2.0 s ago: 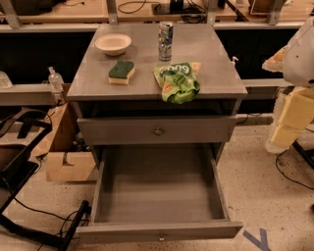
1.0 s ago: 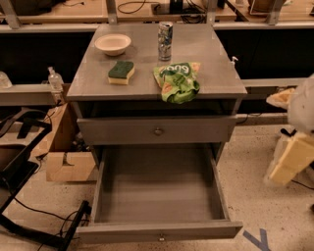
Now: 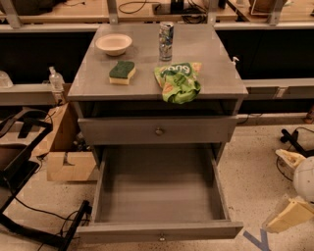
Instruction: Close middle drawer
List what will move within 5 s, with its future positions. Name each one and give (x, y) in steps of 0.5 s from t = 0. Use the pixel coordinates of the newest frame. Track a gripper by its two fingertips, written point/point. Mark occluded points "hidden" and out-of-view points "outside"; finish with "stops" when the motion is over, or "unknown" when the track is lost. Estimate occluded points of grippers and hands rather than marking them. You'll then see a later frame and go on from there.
grey wooden drawer with knob: (160, 191) (160, 191) (160, 191) (160, 191) (160, 191) (160, 191) (160, 191) (160, 189) (160, 188) (160, 185) (159, 180)
robot gripper: (276, 151)/(265, 227) (270, 161)/(259, 233) (254, 189)/(242, 249) (244, 220)/(237, 249) (234, 249)/(232, 249) (234, 249)/(232, 249) (231, 249)/(230, 249) (220, 246)/(219, 248) (209, 241)/(209, 245) (201, 235)/(202, 240) (201, 226)/(200, 234)

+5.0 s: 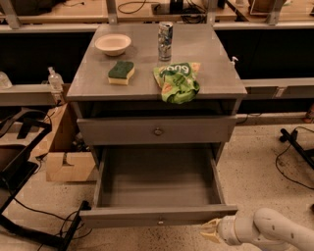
grey wooden drawer with knob: (159, 180) (159, 173) (158, 170) (158, 163) (158, 159) (158, 154) (158, 153) (158, 150) (158, 149) (158, 148) (158, 147)
robot gripper: (201, 226)/(200, 234) (199, 218)/(198, 225) (190, 210)/(190, 214) (187, 201)/(188, 205) (181, 192)/(182, 196) (178, 185)/(179, 189) (178, 184)/(179, 187) (180, 181)/(181, 184) (181, 179)/(182, 182) (181, 178)/(181, 185) (183, 175)/(180, 194)

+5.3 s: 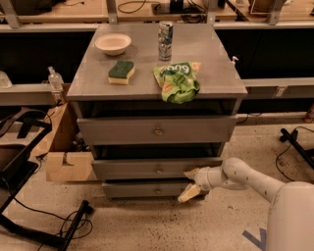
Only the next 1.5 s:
robot gripper: (184, 173)/(179, 200) (181, 176)/(179, 191) (178, 178)/(179, 182) (179, 174)/(180, 177)

